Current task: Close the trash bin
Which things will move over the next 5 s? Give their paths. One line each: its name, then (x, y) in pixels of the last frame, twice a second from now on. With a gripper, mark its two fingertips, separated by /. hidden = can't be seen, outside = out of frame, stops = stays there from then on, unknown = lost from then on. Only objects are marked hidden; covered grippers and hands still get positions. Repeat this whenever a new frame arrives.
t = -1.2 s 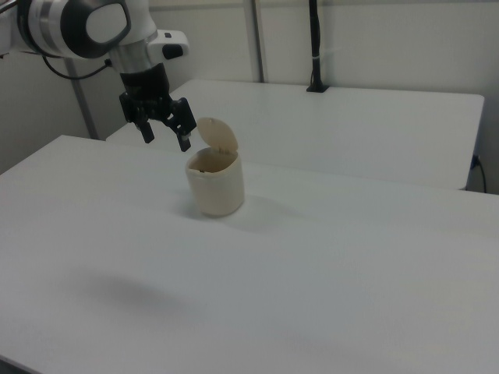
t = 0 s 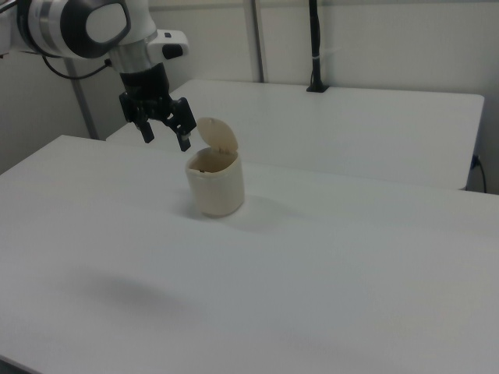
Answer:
cream trash bin lid: (218, 136) (218, 136) (218, 136) (218, 136) (218, 136) (217, 136) (217, 137) (217, 138) (215, 147) (212, 159) (212, 160)
gripper: (186, 148)/(153, 141) (186, 140)/(153, 133) (190, 123)/(173, 104) (203, 104)/(199, 79) (211, 96)/(211, 95) (215, 108)/(215, 107) (217, 114)/(217, 114) (213, 121)/(213, 121) (206, 132)/(206, 132) (205, 158)/(205, 157) (205, 163)/(205, 163)

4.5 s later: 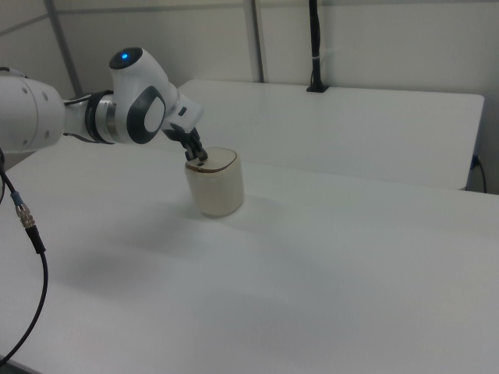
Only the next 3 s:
gripper: (205, 158)/(205, 158) (205, 163)/(205, 163) (206, 154)/(206, 154) (174, 133)/(173, 131) (150, 135)/(137, 119) (162, 138)/(135, 126) (187, 140)/(156, 130)

